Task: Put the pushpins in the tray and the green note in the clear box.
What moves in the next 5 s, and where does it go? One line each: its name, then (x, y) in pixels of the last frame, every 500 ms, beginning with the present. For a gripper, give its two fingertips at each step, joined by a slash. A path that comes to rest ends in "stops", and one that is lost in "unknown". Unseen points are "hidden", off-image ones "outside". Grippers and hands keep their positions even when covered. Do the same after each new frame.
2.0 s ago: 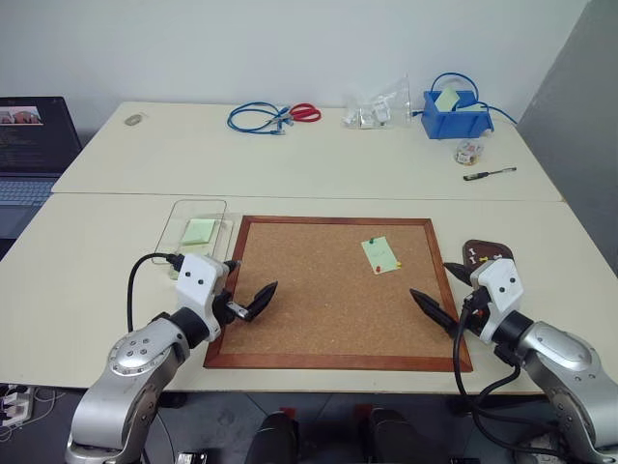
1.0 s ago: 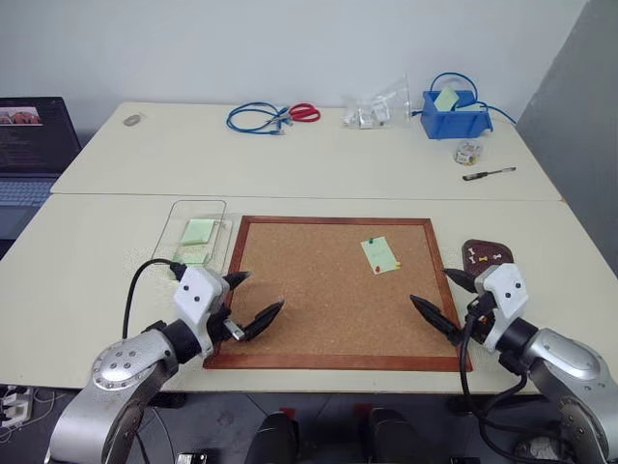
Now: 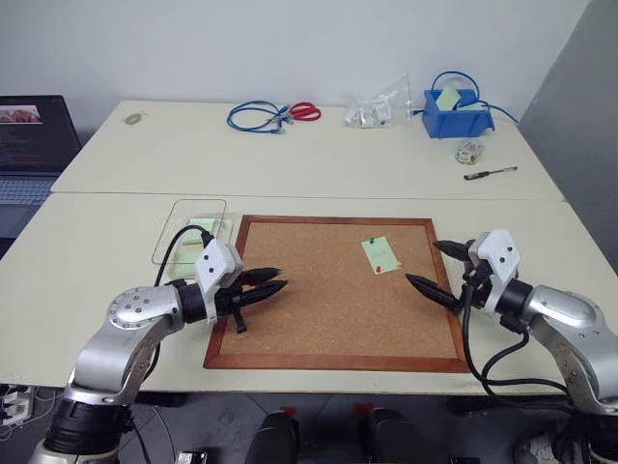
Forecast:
green pushpin: (371, 241) (371, 241) (373, 241) (373, 241) (370, 241) (370, 241) (369, 241) (368, 237) (369, 224) (423, 215) (468, 234)
left gripper: (282, 271)/(288, 282) (288, 284)/(291, 288) (292, 296)/(294, 300) (292, 296)/(294, 300) (290, 297)/(292, 301) stops
right gripper: (433, 243)/(406, 275) (415, 233)/(391, 265) (399, 218)/(373, 243) (385, 224)/(362, 248) (378, 229)/(355, 253) (370, 238)/(363, 246) (369, 239)/(367, 243) (368, 234)/(365, 238) (368, 221)/(365, 225) (423, 212)/(420, 216) (468, 231)/(465, 235)

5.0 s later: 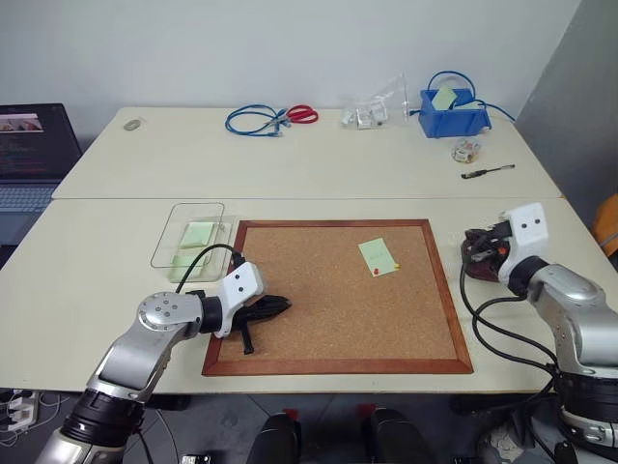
green pushpin: (468, 234) (488, 253) (491, 256) (493, 257) (496, 257) (498, 258) (495, 260) (494, 260) (494, 260) hidden hidden
left gripper: (290, 301)/(292, 304) (290, 301)/(292, 304) (290, 301)/(292, 304) (290, 301)/(292, 304) (292, 300)/(295, 304) (326, 290)/(329, 295) stops
right gripper: (468, 231)/(465, 235) (490, 250)/(486, 254) (493, 253)/(490, 257) (499, 250)/(485, 259) (506, 247)/(484, 261) (508, 247)/(485, 261) (523, 247)/(491, 263) (526, 247)/(492, 263) (522, 251)/(488, 265) (499, 238)/(464, 252) (430, 239)/(404, 263)

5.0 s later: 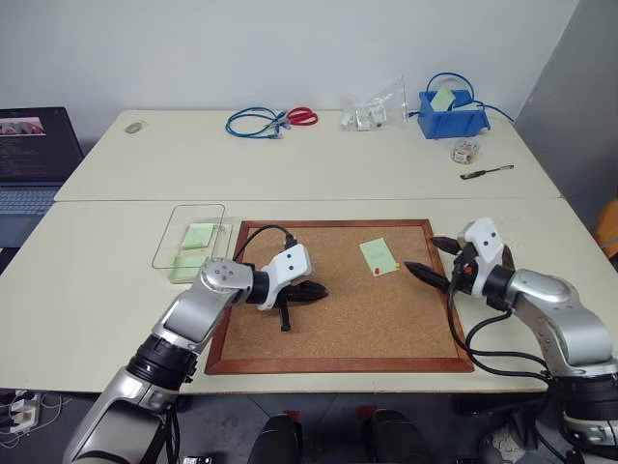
yellow pushpin: (398, 265) (393, 265) (393, 265) (393, 265) (393, 265) (399, 248) (424, 234) (482, 253) (484, 256) (485, 259) hidden
right gripper: (430, 239)/(404, 263) (408, 248)/(388, 273) (396, 249)/(376, 274) (394, 255)/(381, 272) (393, 260)/(387, 268) (399, 246)/(396, 249) (424, 231)/(421, 235) (484, 250)/(480, 254) (491, 249)/(475, 256) (505, 249)/(479, 261) (504, 242)/(473, 252)

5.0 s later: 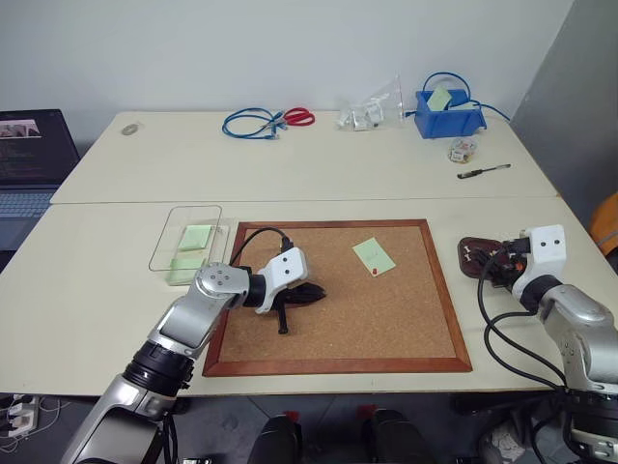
red pushpin: (375, 271) (376, 272) (376, 272) (376, 272) (376, 272) (377, 264) (379, 255) (381, 246) (382, 256) (373, 266) (370, 270)
green paper note: (375, 257) (376, 257) (376, 257) (376, 257) (376, 257) (377, 251) (378, 243) (380, 235) (381, 242) (370, 247) (366, 249)
left gripper: (324, 290)/(326, 295) (325, 290)/(327, 295) (325, 290)/(327, 295) (326, 290)/(328, 295) (326, 290)/(328, 295) (326, 290)/(327, 295) (324, 290)/(326, 295) (323, 290)/(325, 295) (330, 278)/(332, 285) (345, 251)/(342, 262) (362, 239)/(351, 255)
right gripper: (504, 242)/(473, 252) (501, 228)/(469, 235) (424, 240)/(404, 262) (400, 248)/(384, 273) (377, 257)/(364, 283) (377, 255)/(369, 271) (378, 249)/(373, 259) (380, 243)/(378, 246) (381, 253)/(379, 258) (372, 262)/(371, 268) (367, 266)/(366, 273)

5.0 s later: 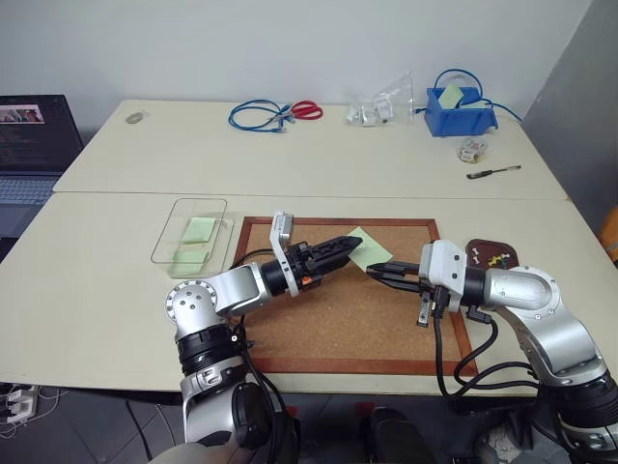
red pushpin: (370, 270) (369, 269) (372, 261) (397, 244) (450, 228) (494, 244) (493, 248) (492, 255) (495, 264) hidden hidden
green paper note: (366, 249) (365, 245) (363, 248) (362, 258) (365, 273) (371, 275) (374, 278) (376, 280) (375, 279) (362, 263) (314, 212)
left gripper: (362, 239)/(351, 255) (359, 241)/(357, 243) (357, 244)/(356, 246) (357, 254)/(357, 256) (362, 270)/(362, 272) (368, 273)/(368, 275) (371, 276)/(371, 278) (373, 278)/(373, 280) (372, 277)/(372, 279) (360, 262)/(360, 264) (310, 210)/(313, 211)
right gripper: (367, 266)/(366, 273) (367, 265)/(366, 272) (369, 258)/(368, 264) (395, 240)/(393, 246) (449, 225)/(447, 229) (494, 241)/(492, 245) (493, 246)/(490, 249) (494, 251)/(488, 256) (504, 255)/(491, 260) (503, 236)/(474, 241) (413, 223)/(397, 251)

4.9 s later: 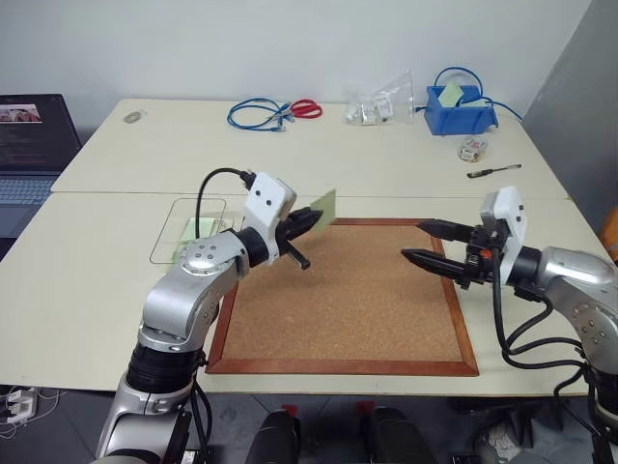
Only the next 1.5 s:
green paper note: (323, 211) (280, 215) (237, 219) (204, 222)
left gripper: (322, 211)/(323, 213) (263, 207)/(277, 207) (204, 204)/(232, 201) (162, 197)/(208, 194)
right gripper: (416, 224)/(401, 251) (398, 219)/(384, 249) (380, 215)/(368, 246) (367, 209)/(354, 242)

